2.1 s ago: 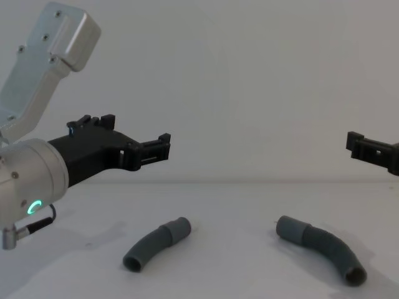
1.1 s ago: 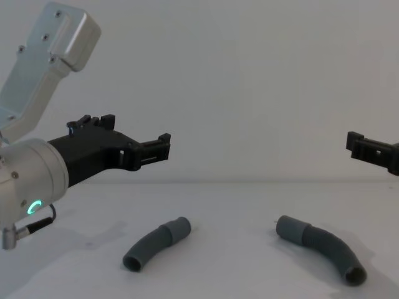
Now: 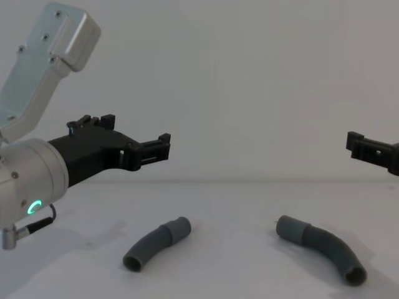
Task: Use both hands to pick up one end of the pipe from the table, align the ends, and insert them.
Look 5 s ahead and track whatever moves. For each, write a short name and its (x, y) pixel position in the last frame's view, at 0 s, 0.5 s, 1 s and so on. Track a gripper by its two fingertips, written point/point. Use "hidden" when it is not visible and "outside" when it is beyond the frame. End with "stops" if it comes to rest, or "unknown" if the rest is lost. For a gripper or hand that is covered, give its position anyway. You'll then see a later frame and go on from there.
left gripper: (166, 139)/(110, 120) (166, 141)/(110, 122) (169, 159)/(114, 138) (171, 188)/(119, 165) (172, 211)/(123, 186) (174, 231)/(127, 206) (179, 239)/(135, 216) (184, 246)/(143, 224) (189, 250)/(150, 229) (195, 251)/(156, 231) (196, 252)/(160, 234)

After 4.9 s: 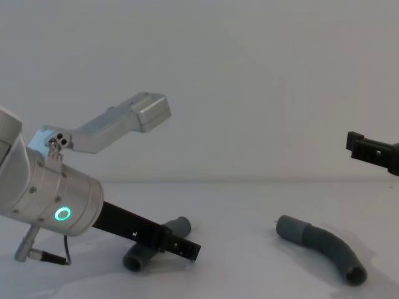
left gripper: (197, 252)/(159, 233) (191, 250)/(164, 236) (185, 249)/(171, 239) (183, 248)/(172, 240) stops
right gripper: (351, 139)/(398, 132) (351, 139)/(398, 132) (351, 139)/(398, 132) (350, 139)/(398, 132) (336, 143)/(390, 134) (326, 161)/(379, 151) (322, 186)/(369, 176) (319, 211)/(360, 202) (315, 223)/(353, 213) (311, 234)/(346, 224) (308, 244)/(341, 234)

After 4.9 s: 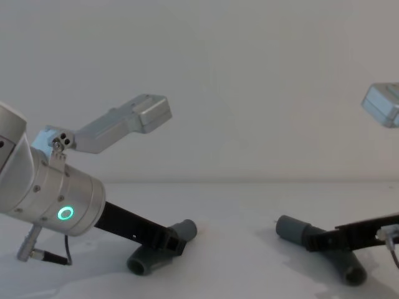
gray hose with white connector: (162, 245) (162, 245) (162, 245) (162, 245) (162, 245) (162, 245) (162, 245) (162, 245) (161, 240) (164, 215) (171, 201)
gray hose with wide socket: (324, 245) (324, 245) (324, 245) (324, 245) (324, 245) (325, 245) (325, 245) (327, 244) (327, 243) (330, 225) (335, 215)
left gripper: (182, 248)/(173, 240) (182, 248)/(173, 240) (182, 248)/(173, 240) (182, 248)/(173, 240) (182, 248)/(173, 240) (182, 248)/(173, 240) (182, 248)/(173, 240) (182, 248)/(173, 240) (181, 243)/(171, 233) (182, 221)/(173, 209) (187, 210)/(176, 194)
right gripper: (309, 244)/(341, 233) (307, 248)/(339, 236) (305, 250)/(337, 238) (303, 251)/(335, 239) (306, 252)/(334, 240) (312, 252)/(331, 241) (319, 252)/(329, 242) (322, 250)/(330, 241) (321, 249)/(329, 239) (324, 233)/(338, 222) (331, 223)/(347, 211)

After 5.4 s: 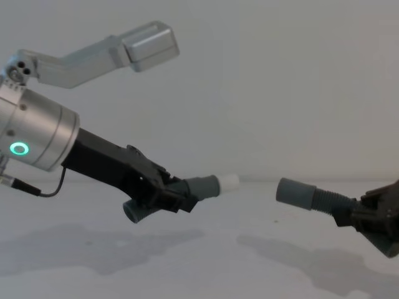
gray hose with white connector: (178, 194) (181, 201) (171, 224) (171, 229) (178, 230) (182, 230) (186, 226) (194, 224) (198, 224) stops
gray hose with wide socket: (340, 209) (345, 213) (356, 215) (359, 237) (355, 240) (355, 239) (355, 237) (356, 235) (356, 234) (350, 227) (346, 225)
left gripper: (192, 204)/(179, 186) (191, 213)/(183, 191) (178, 238)/(172, 212) (176, 242)/(173, 216) (184, 245)/(180, 217) (188, 244)/(183, 217) (192, 239)/(188, 214) (199, 237)/(195, 212) (203, 237)/(198, 212) stops
right gripper: (337, 218)/(353, 204) (348, 226)/(363, 207) (362, 230)/(374, 209) (366, 252)/(375, 229) (361, 255)/(372, 232) (360, 253)/(371, 230) (360, 252)/(371, 228) (362, 249)/(372, 226) (362, 249)/(372, 226) (358, 242)/(368, 219) (352, 239)/(364, 216)

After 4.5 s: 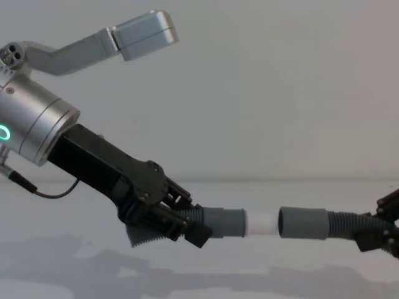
gray hose with wide socket: (350, 227) (346, 225) (341, 223) (340, 223) (339, 224) (341, 228) (341, 230) (341, 231) (342, 232) stops
right gripper: (358, 242)/(368, 219) (352, 239)/(364, 216) (348, 236)/(359, 213) (346, 235)/(358, 212) (344, 236)/(356, 213) (347, 241)/(358, 218) (348, 243)/(358, 220) (348, 244)/(358, 221) (347, 245)/(358, 223) stops

